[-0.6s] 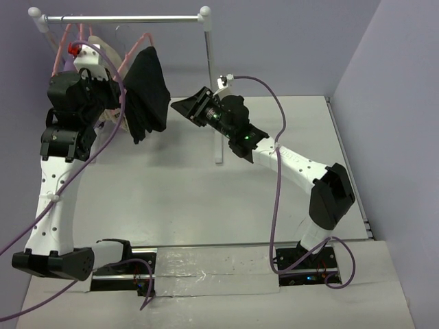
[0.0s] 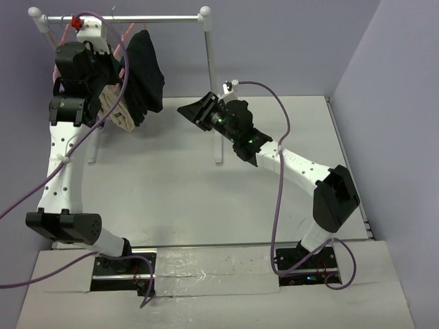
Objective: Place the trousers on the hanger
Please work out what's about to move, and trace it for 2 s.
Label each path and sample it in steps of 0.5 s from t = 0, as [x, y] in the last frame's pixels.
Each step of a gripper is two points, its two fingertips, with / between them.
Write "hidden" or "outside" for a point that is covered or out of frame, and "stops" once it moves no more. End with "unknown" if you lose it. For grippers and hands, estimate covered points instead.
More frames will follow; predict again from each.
pink plastic hanger: [126, 51] [128, 56] stops
robot's left gripper: [117, 61]/[117, 61] [121, 67]/[121, 67] [104, 62]/[131, 64] [94, 90]/[125, 95] [121, 175]/[143, 184]
robot's right gripper: [179, 108]/[184, 112] [186, 107]/[191, 111] [194, 112]/[201, 116] [241, 137]/[260, 142] [261, 145]/[282, 151]

